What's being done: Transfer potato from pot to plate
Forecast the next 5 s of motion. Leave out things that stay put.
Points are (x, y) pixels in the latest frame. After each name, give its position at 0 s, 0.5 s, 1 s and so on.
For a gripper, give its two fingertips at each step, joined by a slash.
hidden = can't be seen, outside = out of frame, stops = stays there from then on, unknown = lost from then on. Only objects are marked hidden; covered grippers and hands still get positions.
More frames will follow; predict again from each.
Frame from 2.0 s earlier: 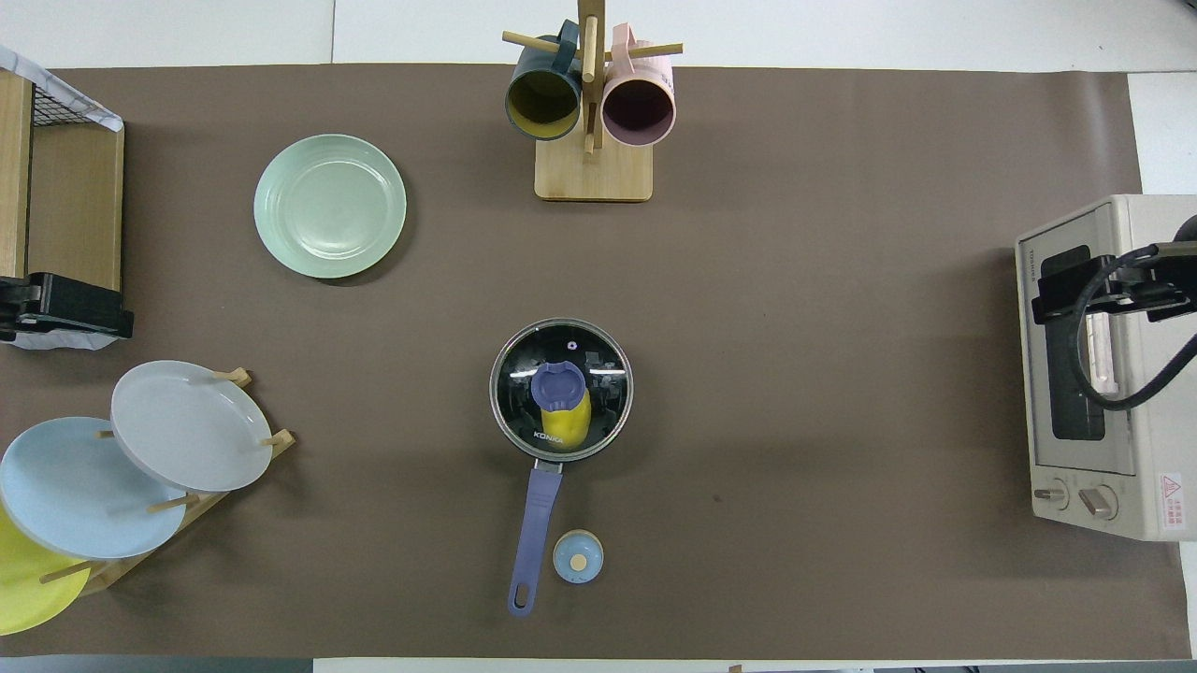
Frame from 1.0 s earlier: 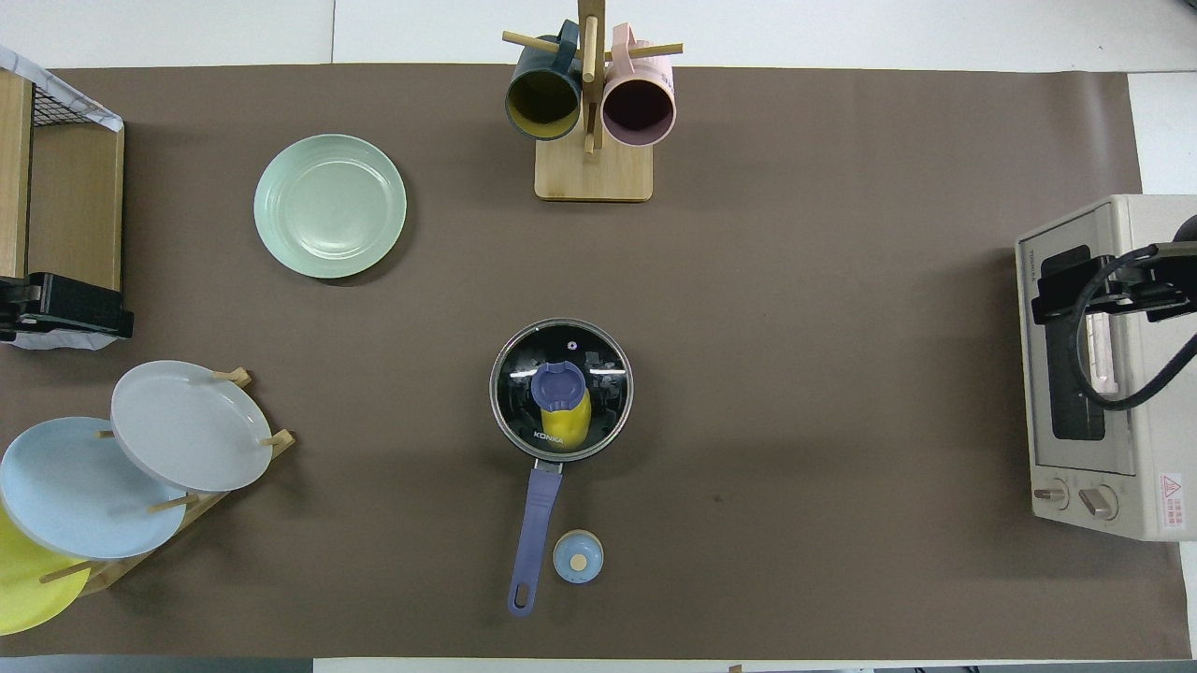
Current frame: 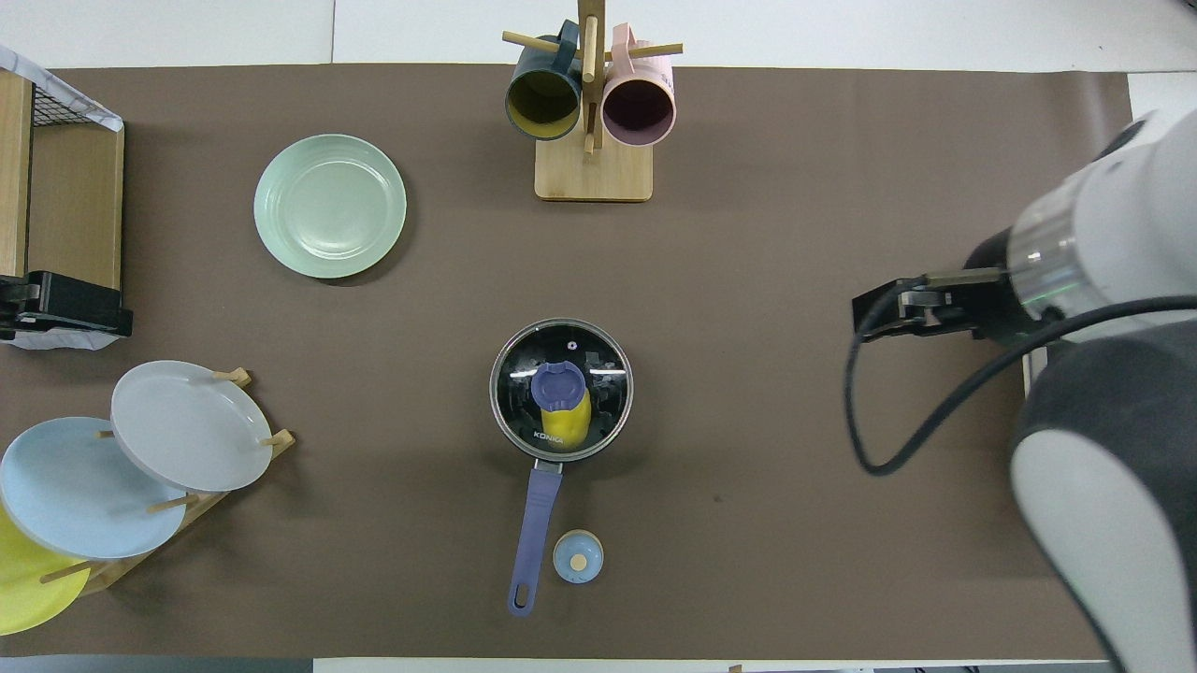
glass pot lid with blue knob: (561, 389) (561, 389) (561, 389) (561, 389) (561, 389) (561, 389) (561, 389) (562, 387) (563, 383) (600, 354) (711, 313)
robot's left gripper: (118, 321)/(8, 326) (110, 313)/outside (94, 305)/outside (99, 305)/outside (112, 318)/(4, 327) (128, 322)/(19, 329) (127, 320)/(19, 327) (128, 319)/(19, 326) (143, 315)/(34, 319) (185, 313)/(76, 314) (371, 335)/(268, 341)
robot's right gripper: (970, 326)/(866, 329) (750, 363)/(650, 364) (609, 362)/(521, 358) (605, 374)/(525, 373) (605, 388)/(528, 388) (605, 399)/(529, 403) (601, 400)/(526, 406) (588, 392)/(534, 395) (581, 392)/(540, 394) (595, 365)/(551, 366) (722, 311)/(679, 314)

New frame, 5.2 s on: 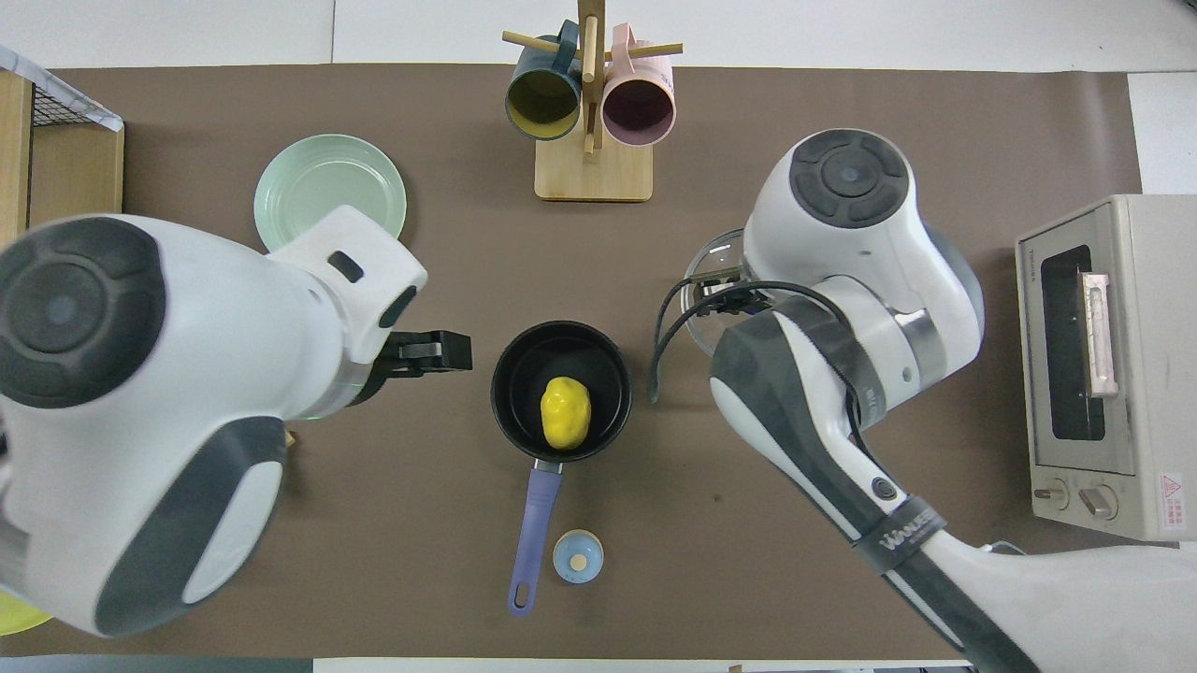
glass pot lid with blue knob: (757, 299) (867, 316) (869, 345) (862, 353) stops
yellow potato: (565, 411) (565, 411) (565, 411) (565, 411) (564, 411) (561, 411) (555, 403) (505, 358) (354, 244) (315, 207) (322, 206)
robot's left gripper: (446, 355)/(350, 362) (573, 383)/(495, 394) (589, 380)/(517, 394) (595, 388)/(527, 402) (590, 389)/(523, 402) (581, 390)/(535, 399) (580, 385)/(538, 393) (523, 323)/(474, 336) (359, 209)/(311, 217) (327, 183)/(288, 186) (336, 182)/(297, 184)
robot's right gripper: (779, 301)/(736, 307) (888, 318)/(850, 327) (891, 349)/(853, 357) (906, 348)/(841, 361) (970, 308)/(890, 323) (1101, 303)/(998, 316) (1124, 318)/(1019, 329) (1142, 347)/(1033, 357) (1137, 332)/(1031, 341) (1153, 338)/(1049, 340) (1164, 335)/(1060, 337)

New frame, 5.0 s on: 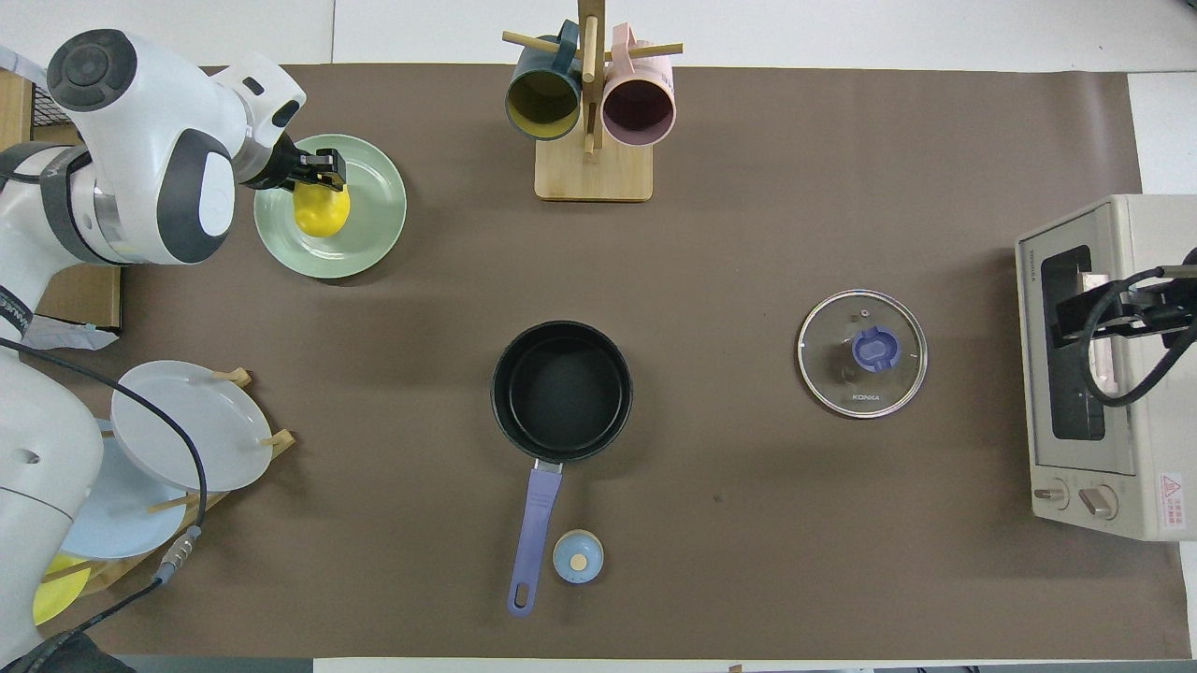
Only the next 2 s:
robot's left gripper: (334, 180)/(296, 183) (339, 192)/(293, 194) (261, 150)/(185, 158) (158, 214)/(60, 223) (168, 296)/(69, 300)

